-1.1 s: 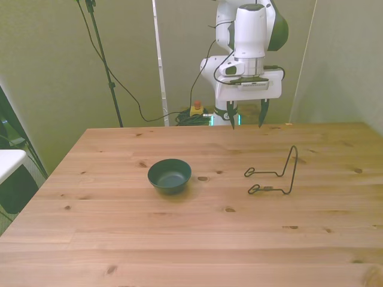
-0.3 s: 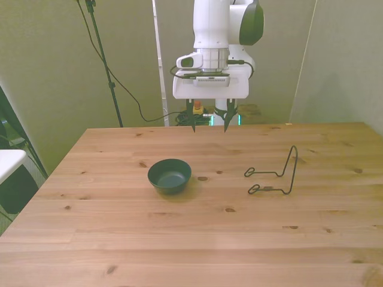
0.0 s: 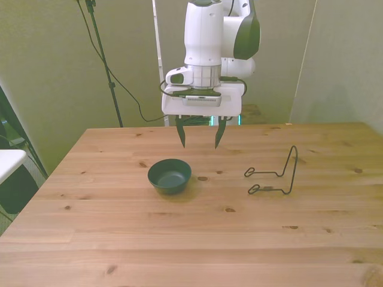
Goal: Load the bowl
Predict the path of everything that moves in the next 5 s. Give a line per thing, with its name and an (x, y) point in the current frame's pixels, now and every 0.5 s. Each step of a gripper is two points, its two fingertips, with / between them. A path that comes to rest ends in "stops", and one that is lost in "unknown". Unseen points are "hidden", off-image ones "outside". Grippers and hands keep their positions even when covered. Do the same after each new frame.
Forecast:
dark green bowl: (169, 176) (169, 176) (169, 176) (169, 176) (169, 176) (169, 176) (172, 175) (184, 167) (196, 159) (219, 153) (243, 147)
gripper: (187, 143)/(215, 144) (170, 160)/(197, 162) (170, 168)/(198, 170) (175, 176)/(202, 177) (177, 181)/(203, 182) (181, 180)/(201, 181) (187, 180)/(197, 181) (193, 179)/(193, 179) (215, 156)/(215, 156) (246, 132)/(246, 132) (263, 127)/(263, 127)

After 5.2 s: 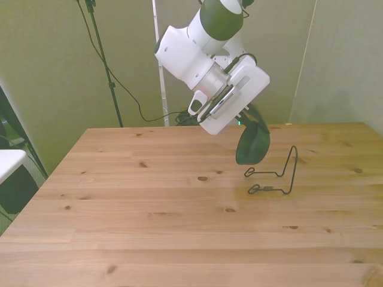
dark green bowl: (253, 144) (265, 145) (278, 146) (280, 150) (274, 156) (272, 160) (269, 163) stops
gripper: (266, 131)/(266, 131) (271, 135)/(271, 135) (285, 132)/(285, 132) (291, 135)/(291, 135) (285, 142)/(285, 142) (285, 147)/(285, 147) (282, 150)/(282, 150) (279, 151)/(279, 151) (278, 152)/(282, 149) (273, 153)/(287, 142) (260, 153)/(286, 138)

